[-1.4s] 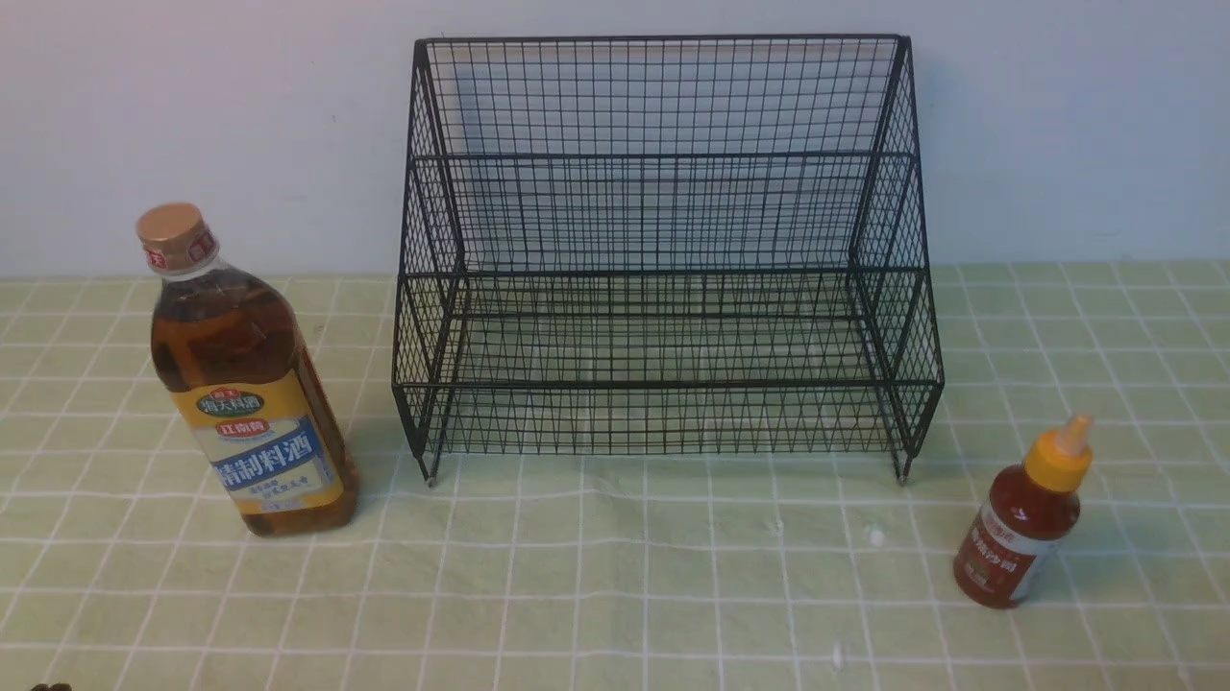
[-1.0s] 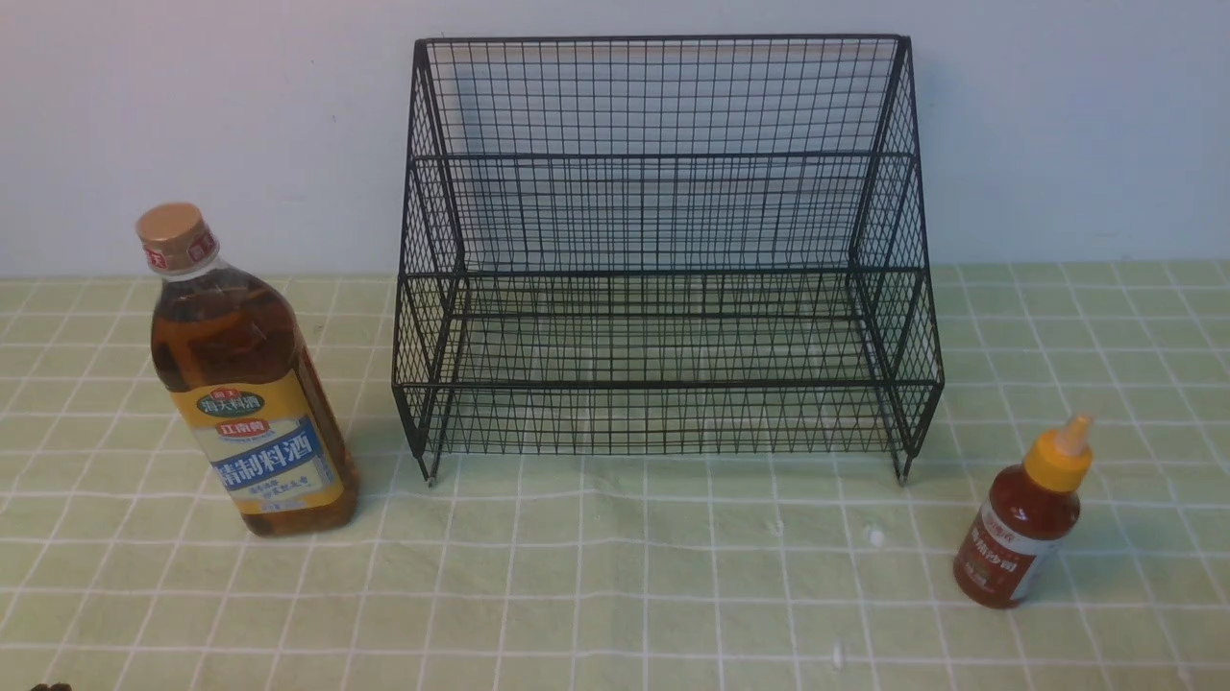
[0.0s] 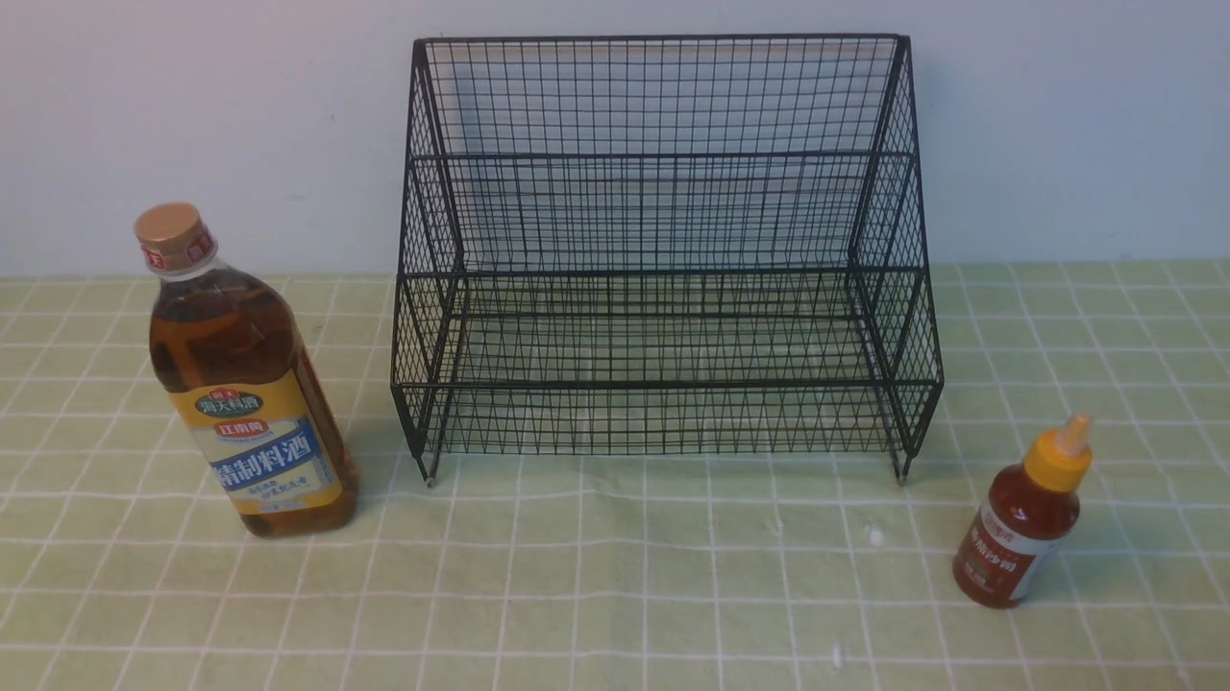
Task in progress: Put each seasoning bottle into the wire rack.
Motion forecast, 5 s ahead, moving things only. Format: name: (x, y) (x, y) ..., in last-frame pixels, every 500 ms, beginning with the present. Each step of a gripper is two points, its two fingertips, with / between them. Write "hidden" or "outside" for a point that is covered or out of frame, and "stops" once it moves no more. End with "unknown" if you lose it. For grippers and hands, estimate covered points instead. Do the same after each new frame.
large amber cooking wine bottle: (248, 382) (248, 382) (248, 382) (248, 382) (247, 382) (186, 318) (164, 186) (274, 93) (448, 50) (479, 159) (471, 207)
robot's left gripper: outside outside (82, 196)/(118, 196) (161, 174)/(258, 181) (152, 211)/(232, 202) (165, 210)/(221, 210) outside outside outside outside (452, 48)/(498, 45)

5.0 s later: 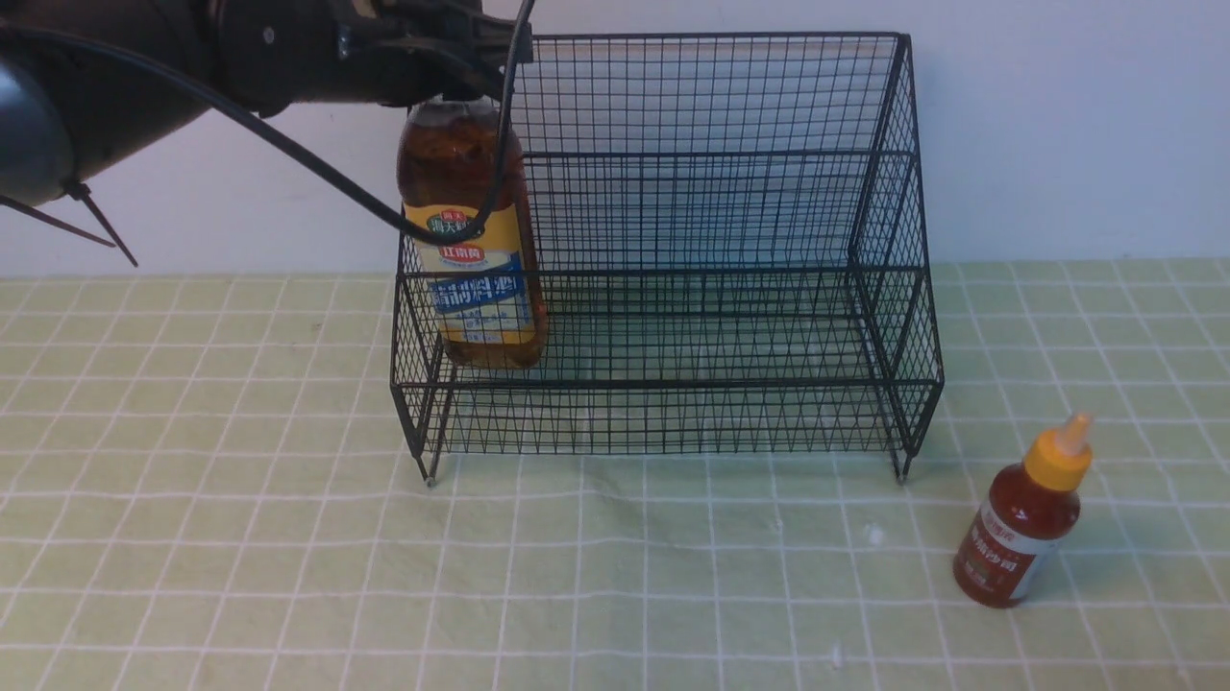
robot's left gripper: (452, 48)/(498, 45) (443, 23)/(500, 20) outside outside outside outside (69, 688)/(69, 688) outside stops

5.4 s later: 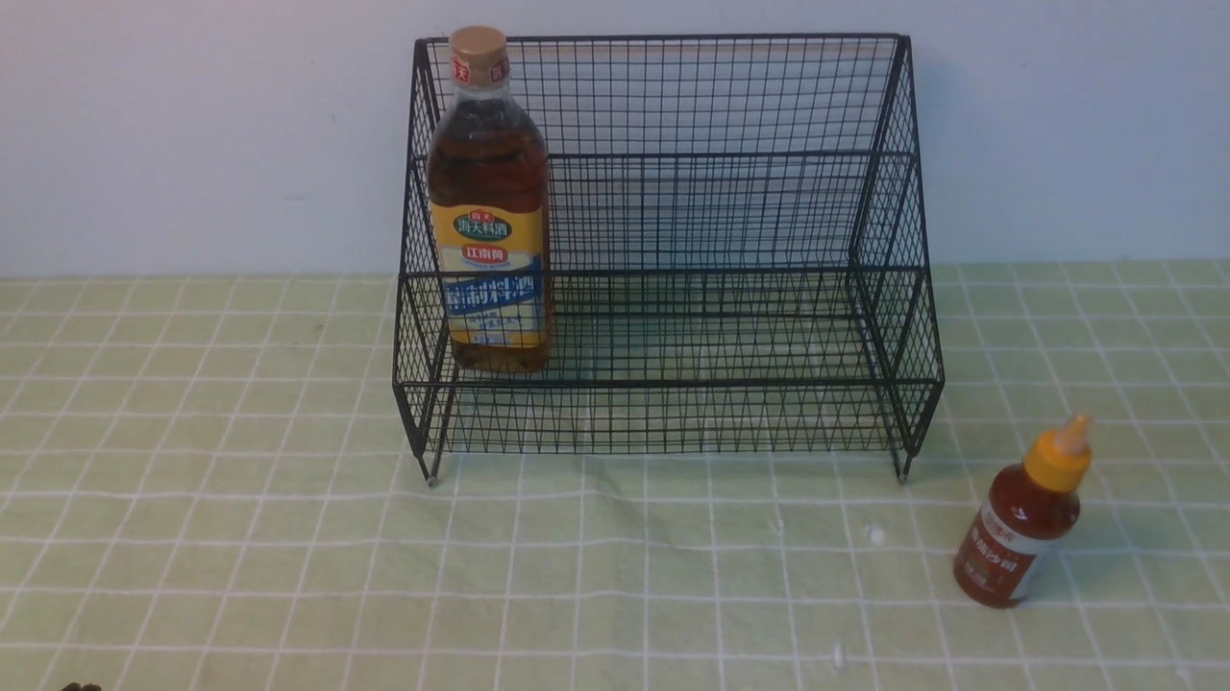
red sauce bottle with yellow cap: (1022, 518) (1022, 518) (1022, 518) (1034, 485) (1045, 327) (899, 261) (844, 334) (849, 352) stops
robot's right gripper: outside (1135, 349)/(1207, 346) (1019, 433)/(1101, 413) (1024, 484)/(1071, 474) (1081, 277)/(1135, 264) (906, 199)/(949, 182) (833, 305)/(869, 288) (841, 316)/(894, 297) (1046, 154)/(1115, 137) outside outside

